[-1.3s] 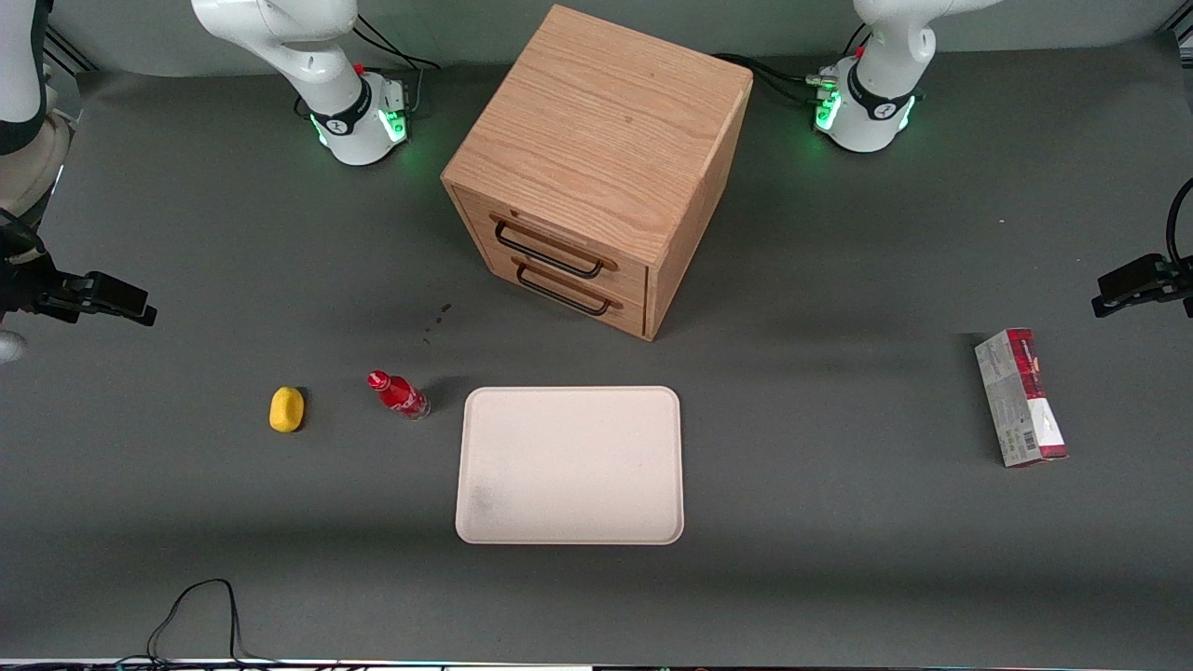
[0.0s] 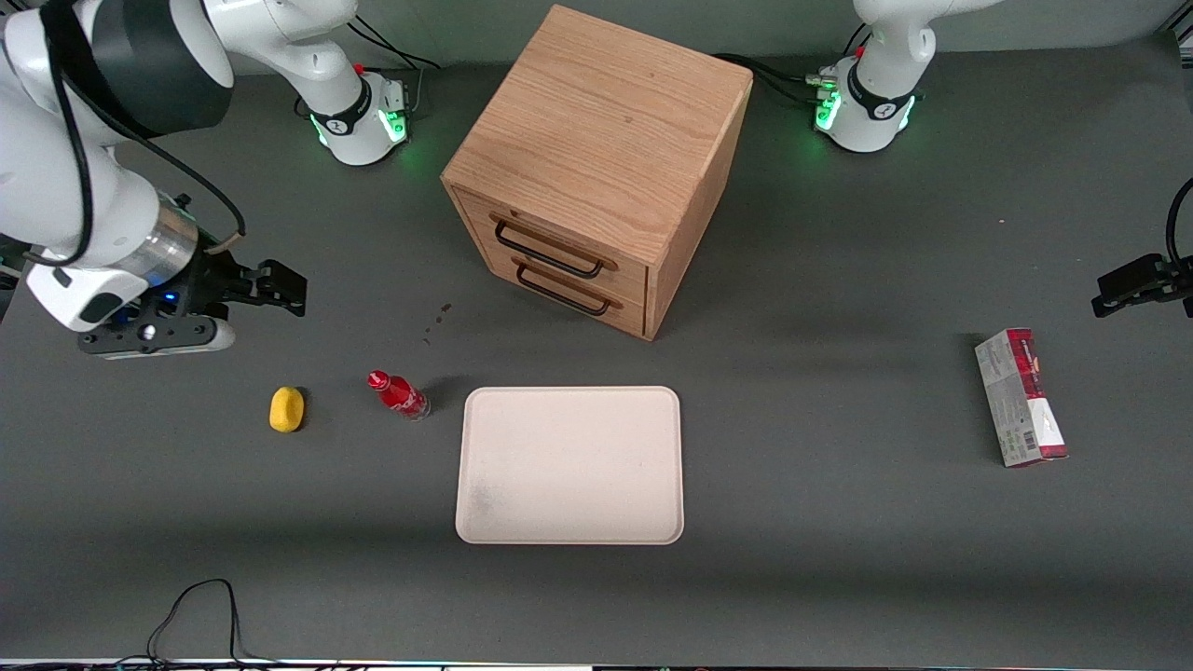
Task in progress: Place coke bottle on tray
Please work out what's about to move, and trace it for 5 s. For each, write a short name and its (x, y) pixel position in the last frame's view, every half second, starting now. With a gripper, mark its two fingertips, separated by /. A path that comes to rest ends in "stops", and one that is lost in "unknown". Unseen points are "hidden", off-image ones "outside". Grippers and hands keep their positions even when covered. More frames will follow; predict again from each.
red coke bottle: (399, 395) (399, 395) (399, 395) (399, 395) (399, 395) (399, 395) (399, 395) (397, 396) (367, 388) (321, 356) (337, 376)
gripper: (230, 316)/(301, 310) (263, 343)/(330, 337) (311, 369)/(371, 363) (340, 380)/(397, 374) (354, 388)/(408, 383) (355, 385)/(409, 381) (361, 383)/(403, 380) (375, 384)/(392, 382) (341, 377)/(361, 375) (275, 329)/(298, 327) (284, 343)/(309, 340)

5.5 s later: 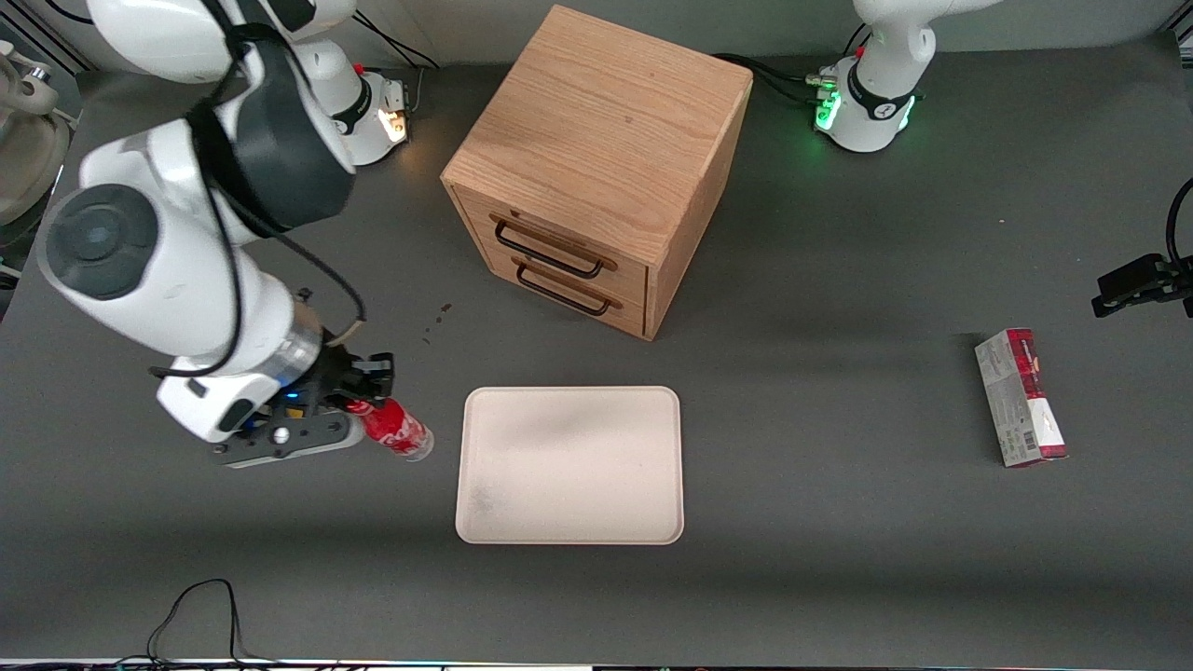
red coke bottle: (391, 427) (437, 445) (459, 466) (466, 477) (472, 485) stops
gripper: (357, 406)/(381, 401) (408, 424)/(431, 418) (434, 453)/(455, 448) (448, 463)/(468, 458) (450, 473)/(469, 468) (427, 475)/(479, 462) (350, 404)/(419, 391) (194, 356)/(270, 351) (110, 324)/(181, 328) (85, 296)/(157, 299) (72, 294)/(143, 299)

